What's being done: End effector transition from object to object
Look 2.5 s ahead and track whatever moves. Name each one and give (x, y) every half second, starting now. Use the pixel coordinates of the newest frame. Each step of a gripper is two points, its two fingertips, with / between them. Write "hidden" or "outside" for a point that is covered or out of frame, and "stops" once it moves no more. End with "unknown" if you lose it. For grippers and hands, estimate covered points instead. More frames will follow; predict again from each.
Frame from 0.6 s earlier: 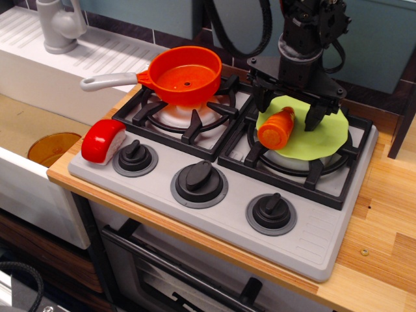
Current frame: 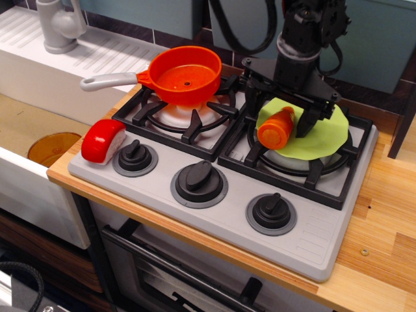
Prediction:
black robot gripper: (252, 117)/(300, 136) (249, 75)/(299, 100) (194, 47)/(238, 72) (155, 65)/(196, 90) (116, 83)/(155, 109) (85, 97)/(122, 124)

